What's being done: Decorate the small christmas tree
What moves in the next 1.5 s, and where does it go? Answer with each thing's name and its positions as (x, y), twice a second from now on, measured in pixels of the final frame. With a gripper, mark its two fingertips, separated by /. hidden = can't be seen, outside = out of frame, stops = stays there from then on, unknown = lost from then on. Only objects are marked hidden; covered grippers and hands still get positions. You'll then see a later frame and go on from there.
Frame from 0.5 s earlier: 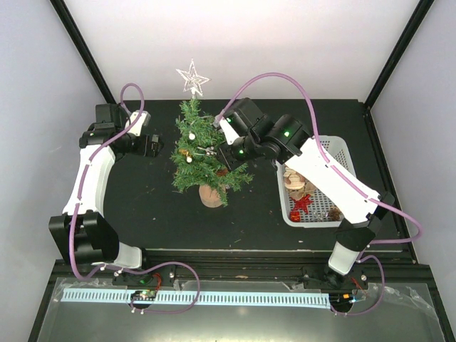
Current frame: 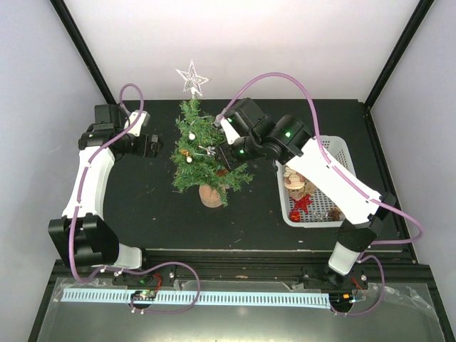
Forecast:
robot's left gripper: (138, 141)/(163, 146) (138, 141)/(162, 146) (115, 131)/(143, 138) (110, 161)/(147, 182)
robot's right gripper: (217, 159)/(226, 154) (220, 157)/(232, 151) (262, 140)/(294, 130) (325, 182)/(352, 171)

